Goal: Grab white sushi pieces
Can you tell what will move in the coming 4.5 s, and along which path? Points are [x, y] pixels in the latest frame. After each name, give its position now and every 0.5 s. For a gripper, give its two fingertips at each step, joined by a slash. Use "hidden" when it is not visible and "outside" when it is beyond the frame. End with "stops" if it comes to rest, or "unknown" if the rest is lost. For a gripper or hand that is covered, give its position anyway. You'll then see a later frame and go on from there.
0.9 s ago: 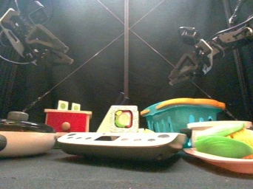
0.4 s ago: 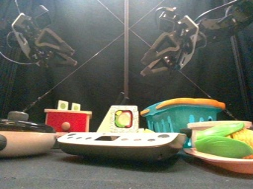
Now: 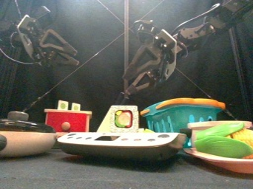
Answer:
robot's right gripper: [129, 73]/[132, 86] [126, 95]/[128, 105] [125, 102]/[126, 110] [124, 107]/[126, 114] [125, 111]/[126, 117] [124, 113]/[126, 119] [125, 116]/[126, 121] [124, 119]/[126, 123] stops

